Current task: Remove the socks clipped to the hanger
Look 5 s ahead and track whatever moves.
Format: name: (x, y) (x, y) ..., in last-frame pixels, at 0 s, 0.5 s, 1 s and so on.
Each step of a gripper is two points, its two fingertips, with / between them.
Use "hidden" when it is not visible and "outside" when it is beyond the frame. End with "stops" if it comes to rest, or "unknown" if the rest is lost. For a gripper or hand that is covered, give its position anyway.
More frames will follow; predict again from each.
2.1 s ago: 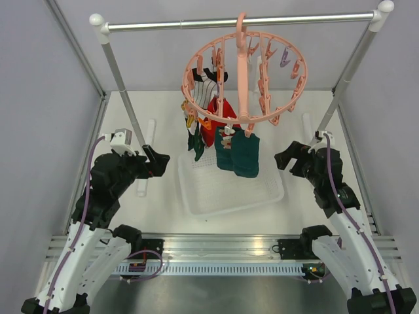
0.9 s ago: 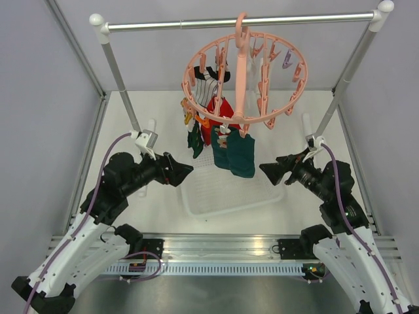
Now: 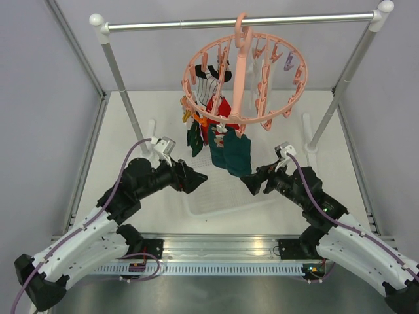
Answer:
teal reindeer sock: (238, 154) (238, 154) (235, 155) (236, 159) (236, 161) (234, 162) (234, 163) (236, 163) (239, 164) (236, 169) (226, 178)
robot's left gripper: (194, 169)/(207, 176) (213, 166)/(224, 174) (219, 163)/(230, 170) (220, 167)/(232, 177) (226, 169)/(233, 179) (231, 176)/(231, 176) (232, 175)/(232, 175) (235, 175)/(235, 175) (236, 175)/(236, 175) (235, 175)/(235, 175) (229, 172)/(229, 172)
robot's right gripper: (241, 177)/(256, 169) (241, 176)/(253, 170) (241, 175)/(241, 175) (236, 178)/(236, 178) (234, 180)/(234, 180) (236, 183)/(240, 178) (245, 161)/(257, 148) (234, 139)/(250, 126) (228, 130)/(244, 118) (239, 120)/(241, 118) (239, 120)/(242, 118)

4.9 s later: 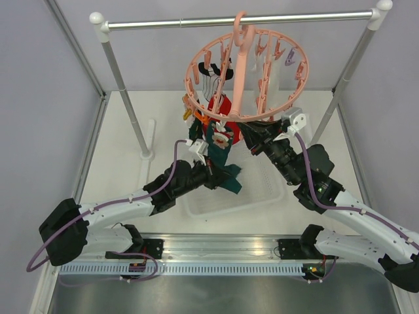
teal reindeer sock: (228, 179) (218, 178) (213, 182) stops
teal reindeer sock: (219, 144) (221, 146) (225, 148) (227, 149) (234, 151) (232, 150) (235, 152) (235, 154) stops
green sock with yellow cuff: (196, 135) (196, 136) (195, 138) (199, 139) (198, 143) stops
green sock with yellow cuff: (192, 124) (191, 124) (190, 126) (192, 128) stops
black and white striped socks: (213, 85) (210, 86) (207, 88) (207, 90) (203, 94) stops
robot's left gripper: (231, 173)/(231, 173) (218, 174)/(221, 175) (207, 176)/(216, 177) (203, 175)/(214, 176) (209, 171)/(222, 176) (220, 162)/(234, 172) (223, 152)/(235, 162) (231, 155)/(240, 164) (239, 168)/(239, 168) (234, 166)/(234, 166) (235, 166)/(235, 166)
robot's right gripper: (239, 120)/(242, 118) (241, 120)/(243, 118) (243, 119)/(246, 118) (248, 119)/(251, 118) (254, 119)/(257, 118) (254, 120)/(257, 119) (256, 120)/(259, 119) (255, 121)/(258, 119) (250, 124)/(262, 118) (253, 145)/(270, 134) (226, 151)/(240, 137)

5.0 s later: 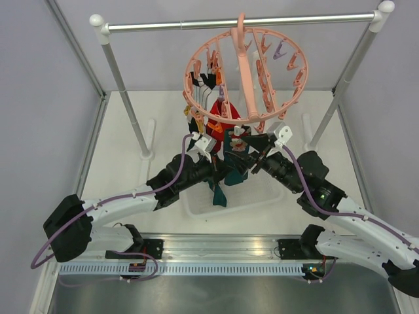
teal reindeer sock: (236, 156) (237, 158) (240, 159) (242, 162) (239, 167) (236, 183) (236, 182) (240, 176) (247, 175) stops
robot's left gripper: (235, 166)/(235, 166) (236, 167)/(236, 167) (239, 170)/(239, 170) (241, 172)/(241, 172) (240, 171)/(240, 171) (238, 178)/(238, 178) (233, 174)/(244, 181) (236, 182)/(244, 194) (211, 173)/(220, 182) (195, 172)/(209, 176) (203, 169)/(216, 172)
robot's right gripper: (226, 151)/(241, 136) (229, 140)/(246, 124) (230, 131)/(248, 117) (237, 123)/(246, 116) (238, 121)/(243, 117) (239, 120)/(244, 116) (242, 119)/(247, 115) (244, 118)/(249, 115) stops

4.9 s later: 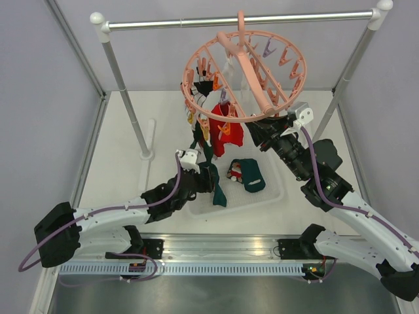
green sock with yellow cuff: (207, 143) (208, 145) (214, 148) (220, 150) (227, 152) (237, 154) (242, 155) (243, 156) (244, 156) (244, 156) (245, 169)
green sock with yellow cuff: (196, 133) (197, 134) (198, 137) (201, 140) (204, 143) (210, 146) (215, 148) (217, 148) (216, 148) (215, 147) (218, 148)
red socks: (225, 128) (226, 128) (229, 129) (228, 128) (228, 127) (232, 128) (236, 127) (236, 127) (235, 126) (233, 126) (234, 123)
black and white striped socks: (199, 99) (198, 101) (198, 104) (197, 105) (195, 106) (194, 110) stops
robot's left gripper: (201, 170)/(215, 173) (213, 161)/(213, 161) (221, 160)/(221, 160) (229, 163)/(229, 163) (236, 164)/(236, 164) (242, 168)/(242, 168) (247, 168)/(247, 168) (248, 168)/(248, 168) stops
robot's right gripper: (246, 118)/(252, 114) (246, 118)/(252, 114) (248, 122)/(258, 116) (247, 137)/(261, 127) (245, 145)/(253, 139) (246, 150)/(253, 145) (239, 148)/(248, 137) (237, 136)/(251, 123) (231, 131)/(246, 118) (232, 125)/(240, 118) (236, 121)/(241, 117)

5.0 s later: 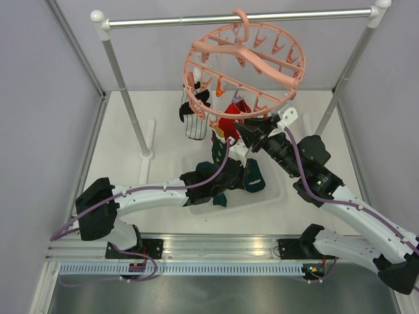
green sock with yellow cuff: (245, 170) (244, 177) (246, 183) (246, 186) stops
green sock with yellow cuff: (219, 148) (218, 148) (221, 148) (224, 150) (231, 153) (230, 151) (232, 152) (231, 153) (235, 155) (239, 157) (240, 157)
black and white striped socks: (195, 113) (194, 112) (194, 111) (195, 116) (193, 121) (195, 121) (194, 121) (192, 119) (194, 119) stops
robot's left gripper: (248, 172)/(248, 172) (243, 169)/(250, 172) (241, 178)/(252, 185) (223, 178)/(234, 186) (209, 158)/(221, 164) (217, 154)/(228, 161) (219, 148)/(231, 156) (224, 149)/(234, 159) (230, 153)/(235, 158) (236, 162)/(237, 162) (236, 164)/(236, 164)
robot's right gripper: (236, 121)/(241, 117) (236, 121)/(241, 117) (236, 121)/(241, 117) (245, 118)/(250, 115) (250, 117)/(256, 114) (251, 116)/(257, 113) (250, 116)/(256, 113) (248, 117)/(254, 113) (248, 117)/(254, 114) (248, 117)/(254, 114) (246, 120)/(258, 113)

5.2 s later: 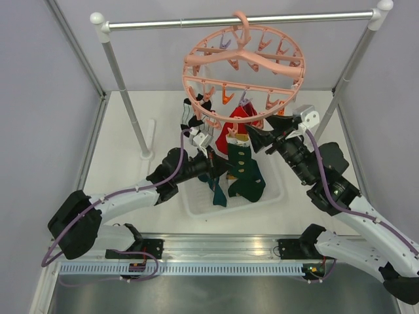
green sock with yellow cuff: (240, 157) (240, 159) (242, 160) (242, 160) (244, 160) (246, 160) (248, 160) (251, 159) (253, 159) (252, 162) (247, 172)
robot's left gripper: (234, 164)/(234, 164) (233, 164)/(233, 164) (234, 165)/(234, 165) (235, 164)/(235, 164) (239, 163)/(239, 163) (241, 163)/(241, 163) (244, 164)/(244, 164) (246, 166)/(246, 166) stops
robot's right gripper: (246, 124)/(264, 114) (247, 138)/(263, 125) (230, 141)/(244, 126) (239, 149)/(253, 132) (235, 154)/(249, 138) (233, 142)/(249, 126) (229, 137)/(245, 121) (225, 134)/(242, 118) (226, 131)/(241, 117) (229, 125)/(235, 120) (232, 122)/(236, 119)

